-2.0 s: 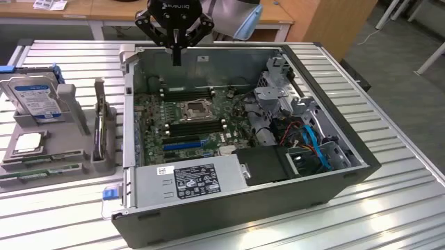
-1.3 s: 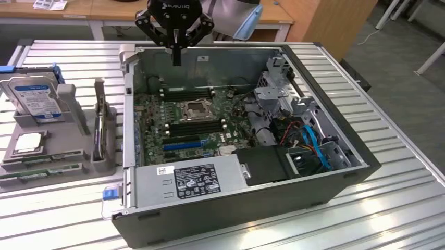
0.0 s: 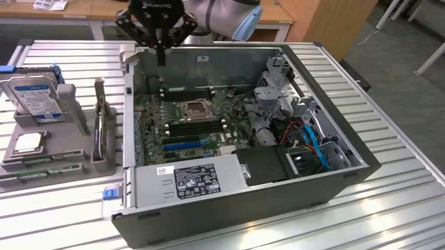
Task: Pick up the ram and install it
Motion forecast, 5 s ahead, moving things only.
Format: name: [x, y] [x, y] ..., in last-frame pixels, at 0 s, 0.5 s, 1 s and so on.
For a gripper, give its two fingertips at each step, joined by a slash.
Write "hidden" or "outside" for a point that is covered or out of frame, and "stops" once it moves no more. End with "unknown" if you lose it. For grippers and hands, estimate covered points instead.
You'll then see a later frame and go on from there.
gripper: [161, 63]/[161, 63] [149, 63]/[148, 63] [136, 64]/[136, 64] [123, 64]/[122, 64] [109, 64]/[109, 64] [95, 65]/[95, 65] [80, 65]/[80, 65] [65, 65]/[65, 65] [50, 66]/[50, 66] [34, 66]/[34, 66] [17, 66]/[17, 66]

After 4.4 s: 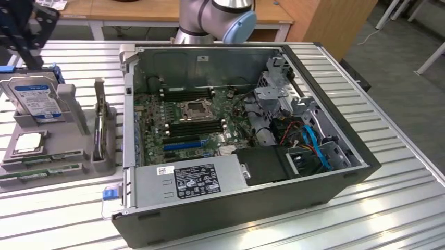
gripper: [37, 66]/[37, 66] [20, 66]/[20, 66] [5, 67]/[5, 67] [5, 67]/[5, 67] [5, 67]/[5, 67] [5, 67]/[5, 67] [5, 67]/[5, 67] [4, 70]/[3, 70] [1, 75]/[1, 75] [5, 76]/outside [8, 76]/outside

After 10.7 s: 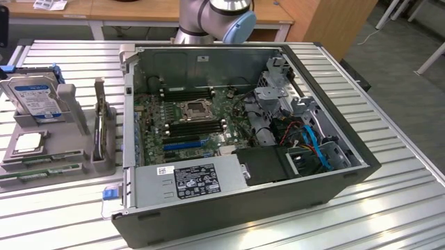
gripper: [1, 77]/outside [0, 77]/outside outside outside outside outside outside outside [2, 86]/outside [5, 91]/outside [8, 95]/[3, 103]

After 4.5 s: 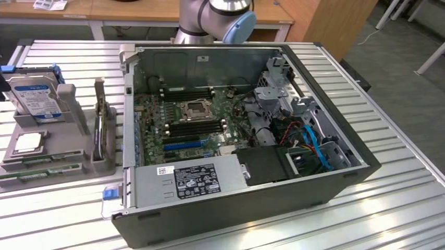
gripper: [5, 91]/outside [8, 95]/[3, 103] [11, 99]/[6, 107] [13, 102]/[9, 111] [16, 106]/[11, 114] [19, 110]/[14, 118] [21, 113]/[17, 121] [23, 116]/[19, 125] [25, 121]/[21, 129] [27, 127]/[23, 135] [28, 133]/[24, 141]

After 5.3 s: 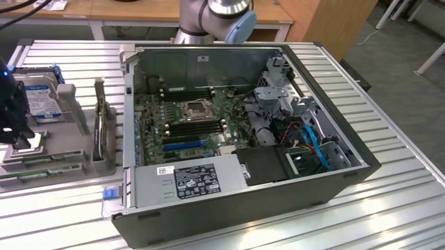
gripper: [28, 137]/[25, 145] [29, 143]/[26, 152] [30, 149]/[27, 158] [32, 154]/[28, 163] [34, 157]/[30, 166] [35, 160]/[32, 169] [37, 164]/[33, 173] [39, 166]/[35, 175] stops

